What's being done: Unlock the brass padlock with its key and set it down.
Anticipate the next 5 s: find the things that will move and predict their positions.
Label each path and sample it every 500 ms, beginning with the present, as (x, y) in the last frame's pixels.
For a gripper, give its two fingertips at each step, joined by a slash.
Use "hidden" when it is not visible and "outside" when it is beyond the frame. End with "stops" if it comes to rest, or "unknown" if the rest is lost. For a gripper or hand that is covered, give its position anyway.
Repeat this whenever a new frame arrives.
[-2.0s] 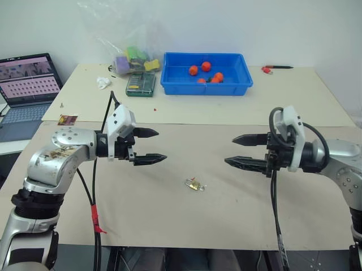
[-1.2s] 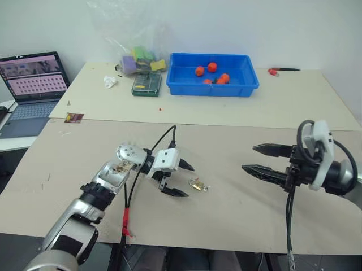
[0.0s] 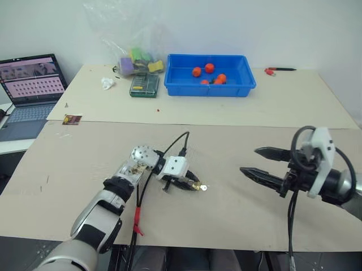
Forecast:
brass padlock: (194, 185) (188, 173) (191, 175) (193, 176) (196, 178) (197, 174) (196, 170) (196, 167) (196, 166) (195, 163) (195, 159)
small silver key: (203, 187) (197, 174) (200, 175) (203, 176) (205, 177) (206, 174) (206, 170) (206, 167) (205, 166) (206, 162) (206, 159)
left gripper: (200, 182)/(196, 190) (193, 169)/(190, 177) (196, 170)/(193, 178) (199, 171)/(196, 180) (201, 172)/(199, 181) (201, 168)/(199, 178) (201, 164)/(198, 174) (200, 162)/(198, 171) (200, 160)/(198, 170) (200, 157)/(198, 167) (200, 153)/(199, 163)
right gripper: (254, 151)/(239, 169) (225, 159)/(215, 169) (216, 164)/(210, 172) (208, 169)/(204, 175) (202, 174)/(201, 177) (205, 174)/(202, 178) (207, 173)/(203, 178) (208, 170)/(204, 175) (208, 166)/(204, 170) (208, 162)/(205, 165) (208, 158)/(206, 160)

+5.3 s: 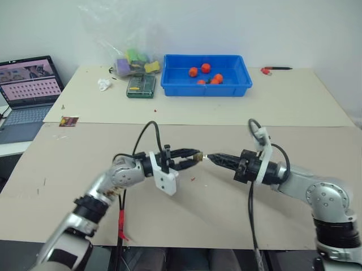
brass padlock: (195, 158) (194, 167) (195, 168) (199, 166) (203, 165) (206, 163) (207, 161) (207, 161) (208, 160) (207, 161) (205, 162)
small silver key: (206, 156) (204, 166) hidden hidden hidden hidden hidden hidden hidden hidden hidden
left gripper: (200, 151)/(199, 161) (199, 162)/(199, 173) (201, 163)/(200, 174) (204, 161)/(203, 173) (208, 160)/(206, 172) (210, 158)/(208, 169) (212, 156)/(209, 168) (212, 155)/(209, 167) (213, 154)/(209, 166) (210, 152)/(207, 169) (205, 147)/(205, 171)
right gripper: (208, 155)/(207, 157) (210, 160)/(206, 164) (210, 160)/(204, 165) (208, 160)/(201, 166) (206, 161)/(199, 167) (206, 160)/(200, 165) (206, 159)/(201, 163) stops

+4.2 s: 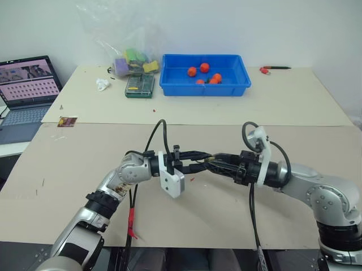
brass padlock: (208, 160) (206, 161) (205, 162) (206, 161) (210, 159) (209, 157) (208, 156) (206, 159) (207, 156) (208, 153) (209, 148)
left gripper: (212, 155)/(208, 167) (208, 150)/(206, 169) (204, 145)/(204, 172) (195, 145)/(198, 166) (199, 149)/(201, 151) (204, 153)/(206, 155) (203, 151)/(205, 153) (203, 148)/(204, 150) stops
right gripper: (209, 157)/(203, 164) (208, 158)/(203, 164) (207, 159)/(203, 164) (208, 158)/(206, 162) (213, 157)/(211, 161) (212, 154)/(210, 159) (210, 152)/(208, 158) (210, 156)/(207, 161) (210, 153)/(208, 158) (212, 150)/(210, 154) (212, 146)/(210, 150)

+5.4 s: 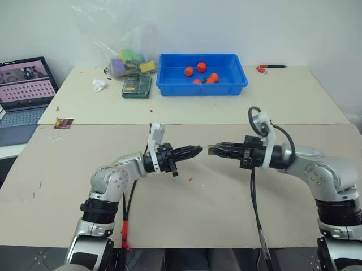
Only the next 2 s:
brass padlock: (209, 149) (214, 156) (209, 165) (197, 181) (202, 185)
left gripper: (201, 147)/(203, 149) (195, 143)/(198, 146) (178, 144)/(184, 161) (172, 147)/(180, 175) (176, 147)/(183, 175)
right gripper: (212, 147)/(209, 151) (216, 154)/(214, 158) (212, 164)/(209, 168) (199, 178)/(196, 181) (208, 180)/(206, 183)

